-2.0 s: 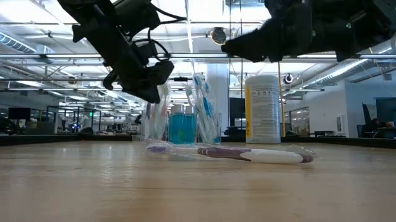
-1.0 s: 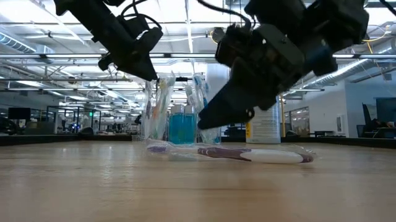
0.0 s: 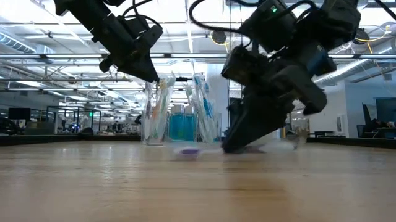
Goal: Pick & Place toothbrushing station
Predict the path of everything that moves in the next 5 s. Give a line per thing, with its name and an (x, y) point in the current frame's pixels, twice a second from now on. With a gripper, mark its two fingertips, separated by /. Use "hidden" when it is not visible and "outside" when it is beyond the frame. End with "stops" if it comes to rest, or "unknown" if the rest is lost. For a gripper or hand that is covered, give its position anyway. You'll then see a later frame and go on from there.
wrapped purple and white toothbrush: (238, 149) (208, 44) (205, 59) (203, 75) (201, 91) (200, 89) (194, 78) (198, 59) (202, 53) (202, 57) (201, 65)
robot's left gripper: (154, 80)/(158, 79) (154, 80)/(158, 79) (157, 76)/(162, 74) (158, 75)/(163, 73) (158, 76)/(162, 74) (158, 76)/(162, 74) (159, 76)/(163, 74) (172, 63)/(175, 62) (187, 37)/(193, 31) (192, 30)/(193, 30) (193, 38)/(193, 37)
robot's right gripper: (228, 152)/(227, 152) (199, 38)/(200, 38) (204, 47)/(205, 47) (198, 78)/(198, 78) (199, 77)/(199, 77) (198, 81)/(198, 81) (192, 71)/(192, 71) (192, 44)/(192, 44) (200, 39)/(200, 39) (200, 44)/(200, 44) (199, 57)/(198, 64)

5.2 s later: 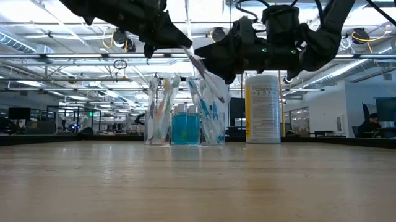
wrapped purple and white toothbrush: (200, 69) (199, 74) (198, 78) (198, 79) (204, 65) (205, 74) (203, 91) (204, 97) (211, 109) (217, 109) (220, 109)
clear toothbrush and mouthwash organizer: (185, 128) (185, 128) (185, 128) (185, 128) (185, 128) (185, 128) (185, 128) (185, 128) (190, 128) (198, 128) (201, 129)
robot's left gripper: (191, 45)/(191, 44) (192, 43)/(192, 42) (189, 49)/(190, 47) (189, 48)/(192, 43) (187, 49)/(190, 44) (188, 46)/(191, 41) (188, 43)/(192, 39) (187, 47)/(191, 43) (187, 47)/(191, 43) (187, 47)/(191, 43) (183, 56)/(186, 52)
robot's right gripper: (197, 54)/(197, 63) (184, 57)/(185, 64) (185, 63)/(185, 63) (188, 69)/(189, 69) (196, 58)/(196, 58) (201, 50)/(202, 51) (196, 87)/(197, 88) (197, 86)/(198, 86) (207, 91)/(208, 91) (215, 98)/(217, 98) (215, 92)/(221, 90)

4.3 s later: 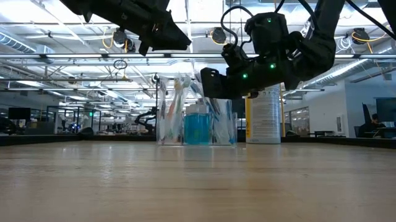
wrapped orange and white toothbrush: hidden hidden hidden hidden hidden hidden hidden (110, 92) (130, 95) (164, 100) (177, 107)
clear toothbrush and mouthwash organizer: (197, 128) (200, 128) (203, 129) stops
robot's left gripper: (187, 47)/(191, 43) (187, 47)/(191, 43) (152, 69)/(155, 62) outside/(5, 69) outside outside outside (36, 120)/(36, 119) (165, 37)/(165, 37) (179, 63)/(179, 63) (181, 105)/(181, 105)
robot's right gripper: (208, 95)/(209, 95) (214, 99)/(219, 98) (223, 82)/(228, 77) (240, 55)/(245, 54) (246, 56)/(249, 55) (244, 52)/(247, 52) stops

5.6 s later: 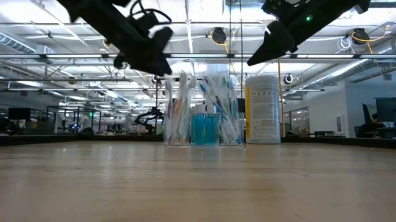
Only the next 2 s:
robot's left gripper: (166, 76)/(173, 74) (130, 34)/(131, 33) (107, 23)/(107, 23) (100, 36)/(100, 36) (100, 37)/(100, 36)
robot's right gripper: (249, 61)/(253, 60) (286, 32)/(286, 33) (332, 24)/(332, 25) (338, 37)/(337, 37) (323, 51)/(322, 51)

